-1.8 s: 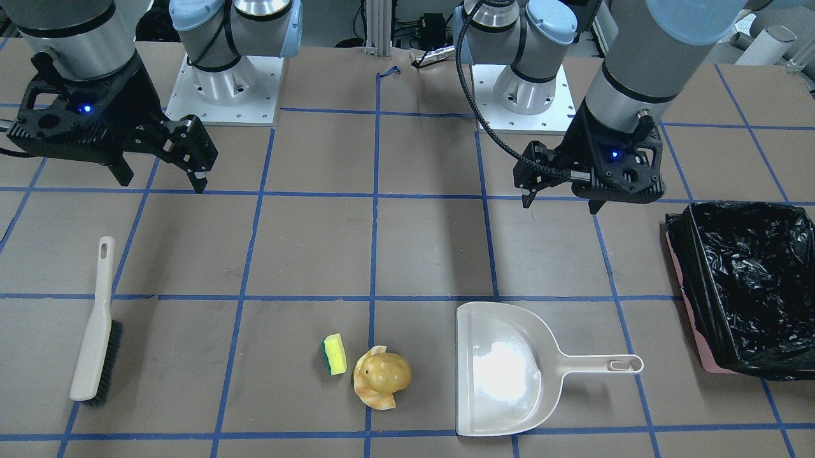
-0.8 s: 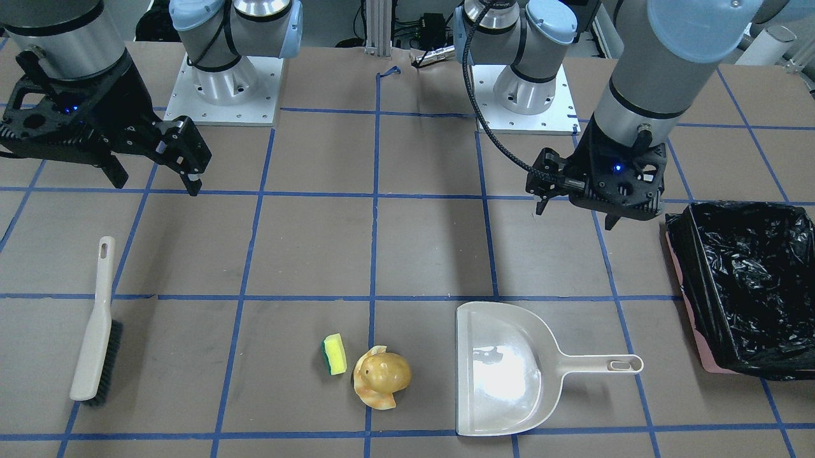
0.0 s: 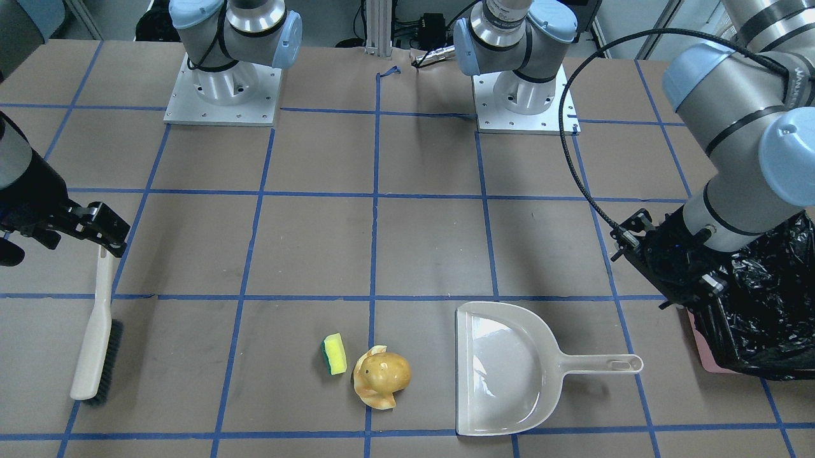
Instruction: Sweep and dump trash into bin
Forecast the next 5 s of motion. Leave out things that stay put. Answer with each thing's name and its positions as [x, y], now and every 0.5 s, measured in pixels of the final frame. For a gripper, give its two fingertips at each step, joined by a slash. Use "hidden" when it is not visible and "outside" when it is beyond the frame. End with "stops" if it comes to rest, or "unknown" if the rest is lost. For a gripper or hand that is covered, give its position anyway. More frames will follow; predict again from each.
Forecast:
white hand brush: [98, 328] [98, 328] [98, 328] [98, 328] [98, 328] [98, 328] [98, 328] [91, 331] [124, 330] [197, 327] [256, 324]
robot's left gripper: [658, 302]/[614, 260] [636, 350]/[611, 298] [634, 380]/[613, 327] [607, 386]/[591, 333] [605, 382]/[591, 331] [600, 386]/[588, 335] [591, 393]/[580, 342] [584, 392]/[575, 342] [572, 394]/[565, 345] [563, 393]/[557, 346] [558, 381]/[555, 354]
robot's right gripper: [123, 252]/[61, 245] [121, 257]/[67, 254] [122, 263]/[76, 262] [126, 259]/[83, 258] [120, 256]/[94, 255] [124, 254]/[100, 253] [121, 254]/[103, 254] [115, 254]/[100, 254] [156, 252]/[139, 251] [229, 247]/[214, 245] [291, 243]/[277, 240]

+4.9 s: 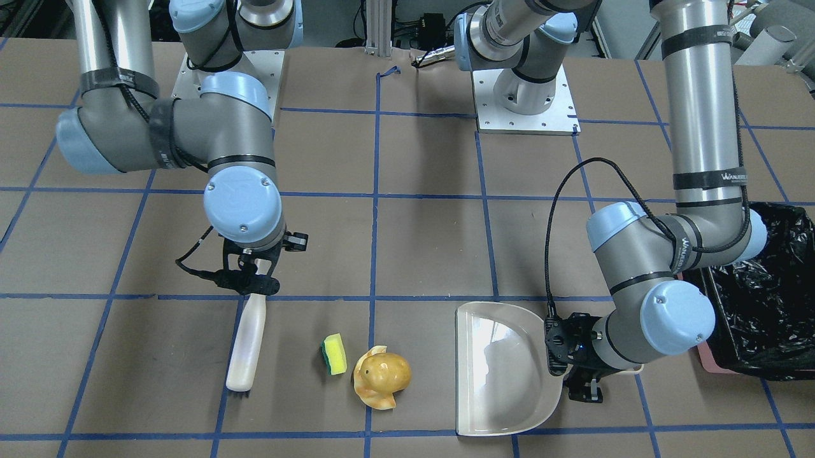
white hand brush: [250, 324] [271, 324] [291, 324] [316, 327] [343, 332] [366, 339] [387, 345] [409, 351] [436, 353] [464, 354] [484, 342]
yellow-green sponge: [334, 354] [334, 354] [334, 354] [342, 357] [358, 363] [380, 367] [403, 371] [425, 376] [454, 377] [483, 378] [504, 370]
yellow-brown potato: [387, 373] [387, 373] [387, 373] [389, 375] [394, 379] [412, 385] [433, 392] [454, 399] [478, 404] [504, 408] [516, 403]
curved croissant: [371, 379] [371, 379] [371, 379] [373, 381] [377, 385] [395, 390] [415, 396] [435, 402] [447, 409] [457, 417] [473, 411]
robot's left gripper: [560, 387]/[556, 349] [554, 371]/[553, 363] stops
robot's right gripper: [276, 244]/[261, 241] [315, 241]/[301, 238] [331, 244]/[318, 241] [355, 255]/[341, 251] [375, 256]/[361, 253] [393, 257]/[380, 254] [411, 262]/[397, 259] [423, 266]/[410, 264] [449, 275]/[436, 273] [474, 269]/[460, 268] [498, 259]/[484, 258]

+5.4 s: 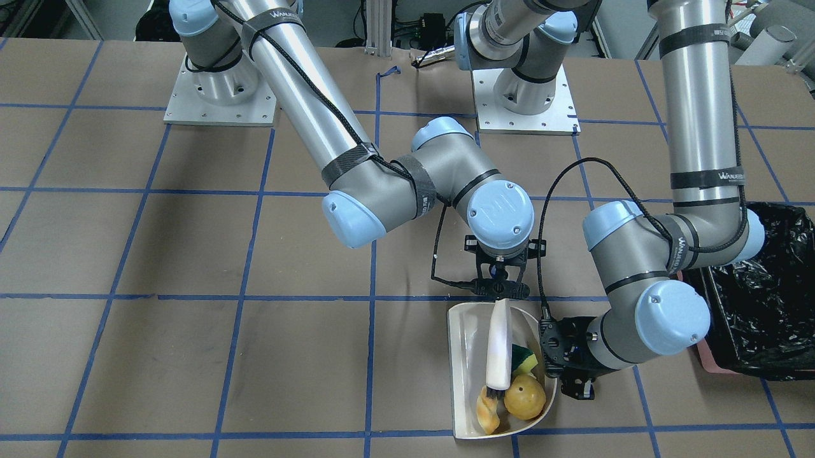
white hand brush: [499, 331] [485, 326] [470, 322] [430, 325] [390, 327] [350, 330] [266, 334] [183, 339] [100, 343] [96, 336] [96, 329]
white dustpan: [518, 368] [519, 368] [520, 368] [521, 368] [522, 368] [524, 368] [576, 358] [628, 348] [680, 339] [722, 302] [763, 264]
yellow-green sponge: [521, 361] [503, 363] [486, 365] [479, 371] [471, 376] [464, 382] [520, 375] [575, 369] [631, 363] [680, 324] [728, 283]
yellow-brown potato: [525, 398] [525, 397] [526, 396] [528, 396] [529, 397] [531, 397] [593, 384] [654, 372] [715, 359] [755, 320] [793, 279]
curved croissant: [488, 403] [492, 402] [497, 401] [498, 401] [499, 401] [501, 401] [560, 391] [618, 381] [677, 371] [724, 332] [769, 292]
robot's left gripper: [552, 370]/[551, 365] [552, 370]/[551, 365] [554, 370]/[554, 365] [554, 370]/[553, 365] [553, 370]/[553, 364] [555, 369]/[554, 363] [585, 366]/[583, 360] [625, 354]/[623, 349] [705, 329]/[702, 323] [771, 300]/[767, 295] [810, 256]/[806, 251]
robot's right gripper: [514, 251]/[501, 250] [512, 245]/[498, 244] [481, 240]/[467, 238] [469, 236]/[454, 234] [453, 240]/[438, 239] [378, 238]/[363, 236] [279, 239]/[263, 237] [189, 246]/[173, 245] [127, 261]/[110, 262] [105, 259]/[89, 259] [115, 250]/[100, 250]

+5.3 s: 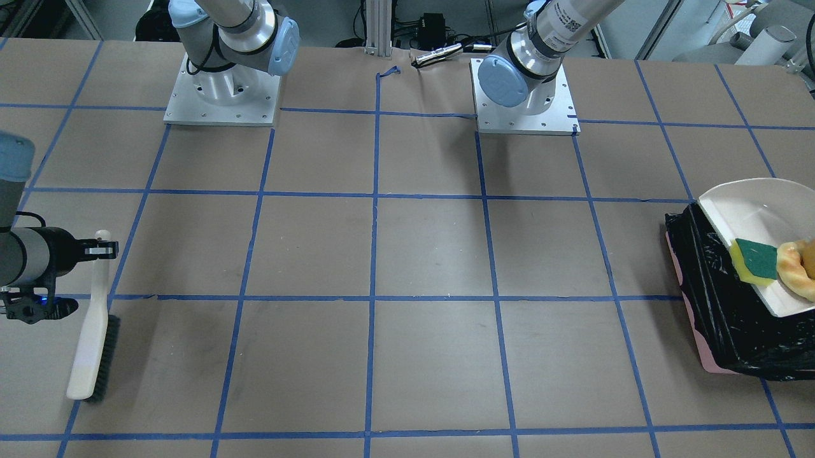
white dustpan: [786, 243] [795, 236] [804, 229] [807, 223] [804, 217] [803, 212] [805, 208] stops
yellow-green sponge: [754, 261] [759, 254] [765, 248] [764, 241] [758, 236] [753, 230] [754, 226] [756, 222] [757, 222] [758, 227] [759, 232]
yellow-brown potato: [814, 257] hidden hidden hidden hidden [814, 232] [814, 228] [814, 224] [814, 225] [814, 230] [814, 235]
curved croissant: [795, 270] [798, 261] [802, 252] [801, 246] [797, 242] [794, 238] [795, 234] [795, 231] [795, 231] [795, 236] [794, 241]

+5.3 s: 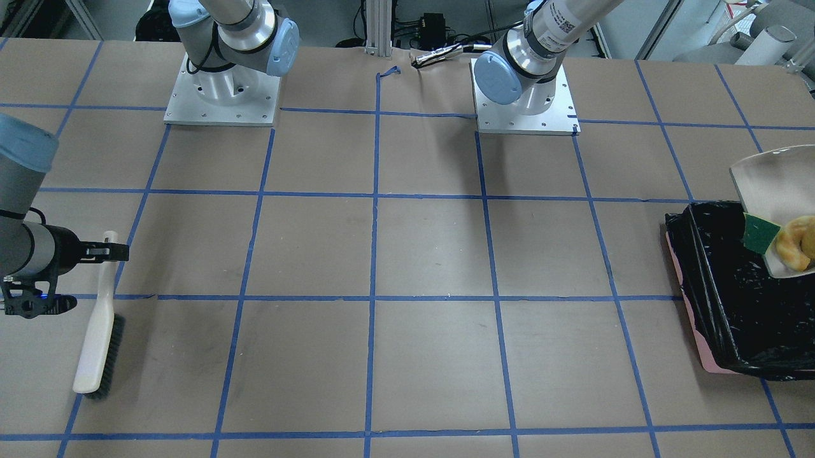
white dustpan: [810, 206] [812, 209] [813, 212] [814, 215] [814, 220] [814, 226] [812, 231] [808, 234] [782, 246] [706, 271] [630, 295]
yellow-green sponge: [759, 234] [761, 236] [764, 239] [745, 247] [723, 256] [723, 256] [723, 256] [723, 256] [723, 256] hidden hidden
yellow-brown potato: [814, 238] hidden hidden hidden hidden hidden [749, 316] [740, 323] stops
curved croissant: [793, 243] [798, 246] [802, 249] [806, 252] [809, 255] [810, 264] [735, 292] [730, 296] [730, 296] hidden hidden
robot's left gripper: outside outside outside outside outside outside outside outside outside [790, 247]/[788, 241] [665, 283]/[664, 277]
robot's right gripper: [121, 256]/[78, 257] [93, 251]/[34, 249] [91, 218]/[27, 216] [169, 207]/[103, 200] [195, 192]/[130, 185] [214, 185]/[148, 182] [213, 176]/[145, 174] stops

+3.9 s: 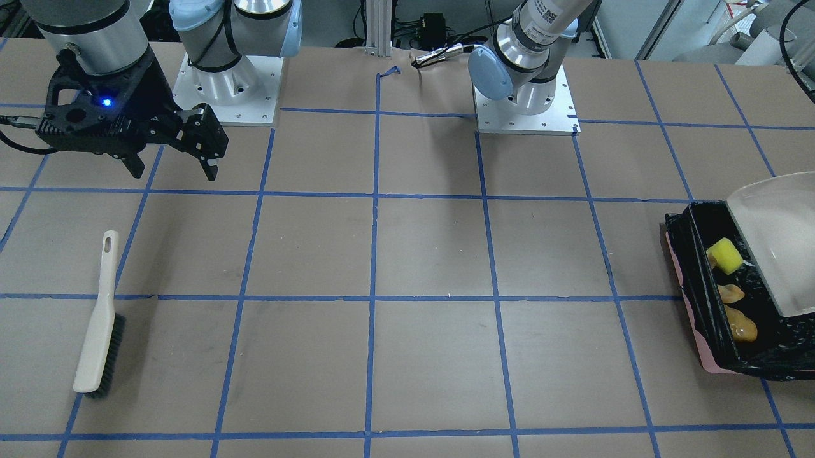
white dustpan: [800, 240] [723, 265] [647, 290] [571, 314] [542, 335] [528, 346] [526, 351] [523, 356] stops
robot's left gripper: outside [813, 237]/[810, 232] [694, 276]/[692, 270] [607, 321]/[607, 316] [570, 352]/[570, 347] [552, 354]/[551, 349] [552, 355]/[552, 350] [559, 360]/[559, 355] [561, 362]/[561, 355] [572, 376]/[568, 338] [591, 379]/[576, 324]

